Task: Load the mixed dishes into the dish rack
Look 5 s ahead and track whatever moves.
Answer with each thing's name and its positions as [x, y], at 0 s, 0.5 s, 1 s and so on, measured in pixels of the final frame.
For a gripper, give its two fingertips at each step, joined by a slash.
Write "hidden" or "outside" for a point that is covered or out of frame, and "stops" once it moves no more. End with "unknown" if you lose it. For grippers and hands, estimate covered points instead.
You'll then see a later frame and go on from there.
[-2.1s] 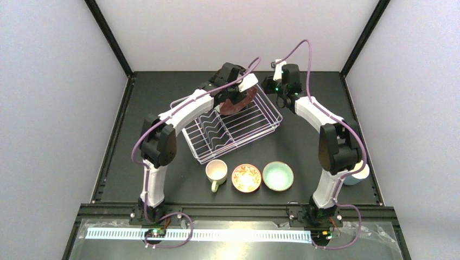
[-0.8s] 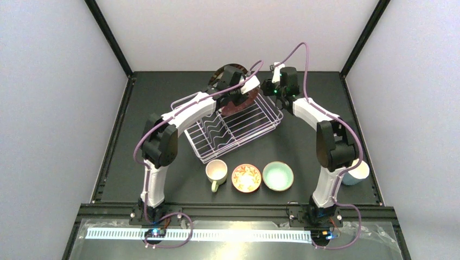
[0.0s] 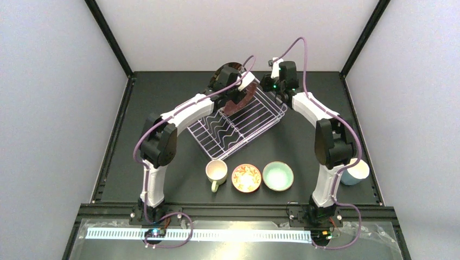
pink dotted plate: [239, 98] [239, 97] [242, 98] [244, 97] [247, 96] [249, 94] [249, 93] [247, 93] stops
left gripper: [238, 102]/[235, 98] [237, 101]/[234, 97] [240, 102]/[237, 98] [244, 101]/[240, 98] [246, 102]/[242, 99] [249, 103]/[244, 101] [248, 103]/[242, 99] [247, 103]/[240, 98] [249, 98]/[241, 94] [241, 95]/[233, 92] [234, 92]/[225, 89]

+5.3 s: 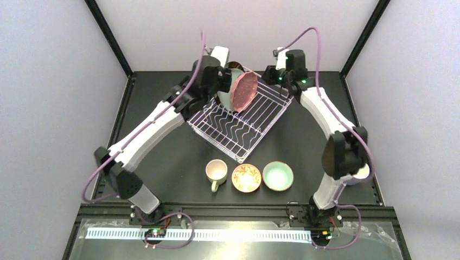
yellow-green mug: [216, 173] [216, 173] [216, 173] [216, 173] [216, 173] [216, 173] [218, 175] [219, 166] [219, 151] [222, 126] [236, 118]
left gripper: [230, 91]/[221, 88] [227, 118]/[219, 121] [226, 146]/[217, 154] [214, 159]/[206, 167] [213, 165]/[206, 173] [217, 167]/[209, 174] [218, 170]/[215, 175] [214, 164]/[212, 169] [211, 151]/[209, 156] [215, 127]/[213, 131] [228, 119]/[226, 123]
right gripper: [262, 76]/[265, 83] [269, 104]/[271, 110] [276, 133]/[277, 139] [280, 146]/[280, 152] [280, 148]/[280, 154] [278, 145]/[278, 150] [277, 144]/[277, 149] [275, 142]/[275, 147] [269, 138]/[270, 143] [260, 134]/[260, 140] [257, 134]/[256, 141]

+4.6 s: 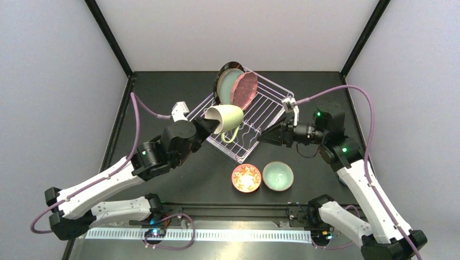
yellow-green mug: [224, 120] [240, 117] [248, 114] [247, 111] [247, 111] [249, 107] [249, 103] [249, 98] [247, 98] [242, 95] [234, 92]
left gripper: [218, 121]/[216, 126] [231, 118]/[229, 123] [238, 115]/[236, 120] [237, 113]/[236, 118] [237, 113]/[236, 118] [239, 109]/[239, 114] [240, 106]/[239, 111] [241, 103]/[241, 108] [239, 103]/[240, 112] [229, 108]/[231, 117] [219, 114]/[221, 123]
right gripper: [259, 134]/[257, 141] [257, 134]/[255, 141] [255, 132]/[253, 140] [253, 130]/[251, 138] [249, 127]/[247, 133] [249, 122]/[248, 128] [247, 118]/[247, 124] [244, 116]/[244, 121] [239, 119]/[239, 122] [236, 115]/[236, 118] [232, 111]/[232, 115]

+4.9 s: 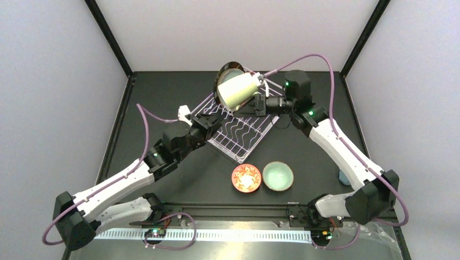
yellow-green mug: [237, 91] [214, 100] [212, 112] [209, 117] [206, 120] stops
left gripper: [221, 113]/[224, 121] [205, 125]/[208, 131] [199, 130]/[201, 135] [195, 130]/[196, 135] [193, 130]/[194, 135] [193, 130]/[195, 135] [192, 130]/[194, 135] [192, 130]/[193, 135] [191, 130]/[193, 135] [192, 129]/[194, 135] [207, 132]/[208, 138]
right gripper: [234, 111]/[234, 114] [218, 117]/[220, 120] [218, 123]/[220, 126] [216, 127]/[219, 129] [213, 130]/[215, 132] [211, 131]/[214, 133] [209, 132]/[215, 130] [210, 128]/[217, 126] [212, 122]/[219, 121] [216, 117]/[223, 116] [250, 111]/[256, 109]

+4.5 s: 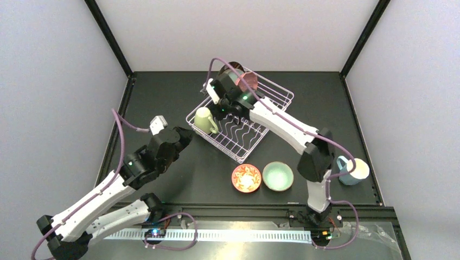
light blue mug: [354, 171] [354, 171] [354, 171] [354, 171] [354, 171] [354, 171] [354, 171] [354, 171] [353, 171] [352, 171] [346, 161]
left gripper: [191, 129]/[193, 134] [206, 132]/[207, 137] [221, 135]/[221, 140] [230, 138]/[229, 143] [234, 140]/[233, 145] [235, 142]/[234, 147] [236, 142]/[235, 147] [237, 141]/[236, 147] [237, 141]/[236, 147] [237, 141]/[236, 147] [240, 138]/[239, 144]
right gripper: [213, 117]/[221, 116] [248, 111]/[254, 110] [282, 105]/[288, 103] [306, 111]/[313, 108] [325, 118]/[333, 116] [339, 128]/[346, 126] [343, 141]/[351, 140] [345, 150]/[352, 151] [346, 156]/[352, 159] [346, 158]/[350, 161] [343, 149]/[346, 152]

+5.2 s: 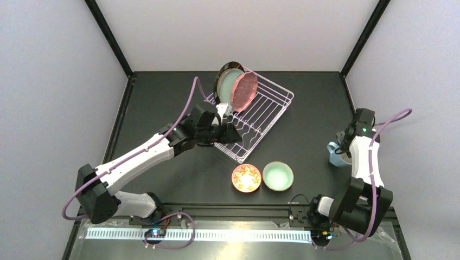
light blue mug: [342, 154] [325, 125] [302, 103] [270, 94] [261, 93] [253, 91] [246, 90] stops
left gripper: [242, 136]/[241, 142] [250, 129]/[250, 134] [252, 118]/[252, 123] [246, 101]/[244, 108] [246, 99]/[244, 107] [245, 97]/[243, 106] [244, 95]/[242, 105] [243, 95]/[241, 102] stops
right gripper: [341, 142]/[344, 146] [323, 115]/[327, 118] [300, 95]/[304, 99] [270, 88]/[274, 92] [262, 89]/[265, 93] [253, 90]/[256, 94] [247, 91]/[250, 94] [245, 91]/[248, 94] [244, 94]/[249, 93] stops

